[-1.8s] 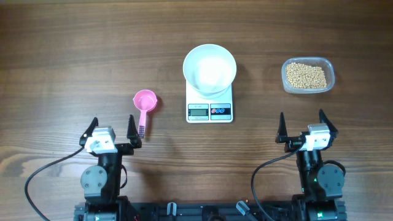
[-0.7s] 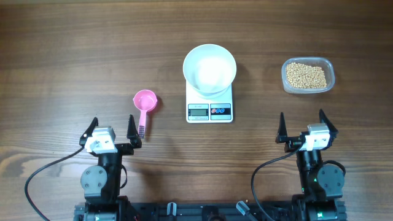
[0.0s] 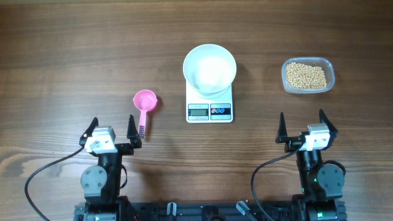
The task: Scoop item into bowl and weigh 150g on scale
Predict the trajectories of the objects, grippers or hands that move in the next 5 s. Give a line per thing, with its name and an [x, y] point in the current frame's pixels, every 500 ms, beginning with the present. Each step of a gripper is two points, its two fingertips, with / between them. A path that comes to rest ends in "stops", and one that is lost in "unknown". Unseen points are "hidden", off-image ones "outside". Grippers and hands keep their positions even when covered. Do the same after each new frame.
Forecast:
pink measuring scoop: [145, 108] [145, 108] [145, 108] [145, 108] [145, 108] [145, 108] [145, 108] [145, 108] [143, 107] [144, 96] [157, 81]
robot's left gripper: [98, 118]/[131, 116] [131, 113]/[159, 127] [125, 115]/[151, 118] [135, 119]/[157, 104] [127, 126]/[148, 110] [137, 123]/[154, 113] [141, 119]/[154, 112] [145, 119]/[154, 113] [146, 119]/[150, 116] [155, 106]/[155, 106] [163, 88]/[163, 88]

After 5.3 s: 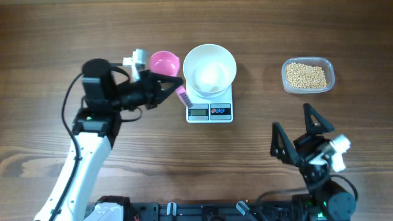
pink measuring scoop: [169, 72] [177, 63] [186, 54] [193, 51] [198, 56] [200, 60] [202, 61] [202, 61] [203, 61] [202, 59] [233, 50]
robot's left gripper: [183, 81]/[183, 81] [197, 62]/[197, 62] [202, 53]/[202, 53] [213, 58]/[213, 58] [215, 60]/[215, 60] [217, 62]/[217, 62] [218, 63]/[218, 63] [219, 64]/[219, 64] [220, 64]/[220, 64] [220, 63]/[220, 63] [216, 76]/[226, 60]
robot's right gripper: [276, 123]/[304, 105] [245, 93]/[256, 77] [221, 82]/[218, 88] [224, 72]/[220, 79] [224, 71]/[222, 76] [223, 72]/[222, 77] [223, 72]/[222, 76] [223, 73]/[222, 76] [223, 74]/[222, 76] [222, 76]/[222, 76] [239, 68]/[239, 68]

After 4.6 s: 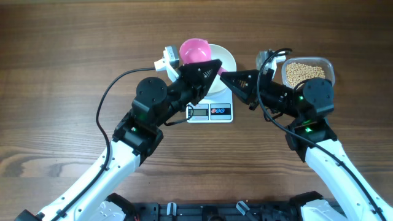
pink measuring scoop: [202, 59] [245, 47] [304, 51] [323, 38] [331, 46] [333, 48] stops
robot's left gripper: [219, 66]/[221, 61] [213, 82]/[227, 69] [174, 108]/[202, 100] [190, 105]/[190, 105] [215, 115]/[215, 115] [207, 110]/[207, 110] [214, 102]/[214, 102] [213, 110]/[213, 110] [222, 111]/[222, 111] [217, 104]/[217, 104] [215, 110]/[215, 110]
robot's right gripper: [222, 76]/[222, 76] [253, 62]/[253, 62] [307, 66]/[307, 66] [322, 52]/[323, 52] [329, 61]/[329, 61] [336, 68]/[336, 68] [337, 63]/[337, 63] [335, 63]/[336, 63] stops

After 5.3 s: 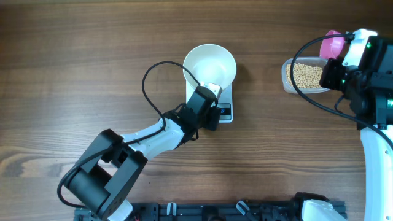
pink measuring scoop: [332, 49] [332, 49] [332, 49] [332, 49] [332, 50] [331, 51] [326, 53] [315, 57] [324, 53] [325, 50] [314, 40]
robot's left gripper: [216, 111]/[216, 111] [214, 110]/[214, 110] [214, 110]/[214, 110] [214, 110]/[214, 110] [214, 111]/[214, 111] [214, 111]/[214, 111] [200, 85]/[203, 86] [116, 104]/[150, 100] [125, 109]/[157, 105] stops
robot's right gripper: [332, 64]/[332, 64] [332, 64]/[332, 64] [332, 64]/[332, 64] [332, 64]/[332, 64] [332, 65]/[332, 65] [332, 66]/[332, 66] [330, 67]/[330, 67] [318, 72]/[318, 72] [331, 68]/[331, 68] [331, 68]/[332, 68] [318, 57]/[319, 57]

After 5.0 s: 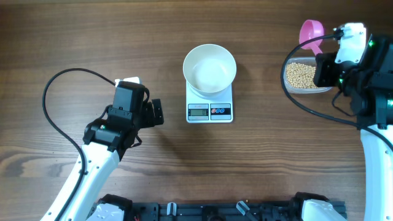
pink measuring scoop: [314, 39] [310, 48] [309, 50] [309, 50] [309, 49] [309, 50] [308, 55] [308, 67] [315, 63] [324, 62] [317, 69]
robot's left gripper: [126, 110]/[157, 107] [162, 106]/[188, 107] [151, 120]/[179, 122] [165, 112]/[195, 118] [167, 110]/[197, 116] [164, 108]/[194, 114] stops
robot's right gripper: [317, 57]/[318, 57] [314, 65]/[314, 65] [313, 66]/[314, 66] [313, 66]/[314, 66] [314, 65]/[314, 65] [314, 65]/[314, 65] [313, 69]/[313, 69] [316, 84]/[316, 84] [317, 74]/[318, 74] [323, 75]/[323, 75] [320, 82]/[321, 82]

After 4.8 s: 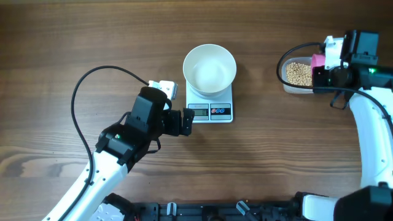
pink measuring scoop: [319, 66] [315, 72] [310, 73] [310, 76] [308, 77] [307, 77] [307, 78] [306, 78] [310, 78] [313, 77] [316, 76]
robot's right gripper: [322, 78]/[323, 78] [318, 84]/[318, 84] [311, 85]/[312, 85] [313, 86]/[313, 86] [311, 87]/[311, 87] [308, 87]/[308, 88] [311, 89]/[311, 89] [314, 89]/[314, 89] [314, 88]/[314, 88] [320, 87]/[320, 87] [330, 88]/[330, 88]

